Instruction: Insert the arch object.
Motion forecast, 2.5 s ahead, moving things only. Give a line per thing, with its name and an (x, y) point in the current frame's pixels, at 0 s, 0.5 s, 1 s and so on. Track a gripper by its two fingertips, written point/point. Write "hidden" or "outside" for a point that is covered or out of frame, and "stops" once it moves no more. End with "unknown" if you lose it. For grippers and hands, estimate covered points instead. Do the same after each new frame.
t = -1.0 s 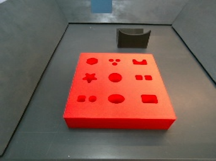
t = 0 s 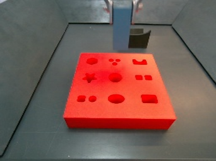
blue arch peg: (121, 26) (130, 36) (137, 40) (138, 42) (140, 45) (141, 46)
robot gripper: (111, 24)/(133, 24) (121, 32)/(141, 33) (128, 37)/(148, 37) (129, 39)/(149, 39) (131, 41)/(150, 42) (132, 43)/(151, 44)

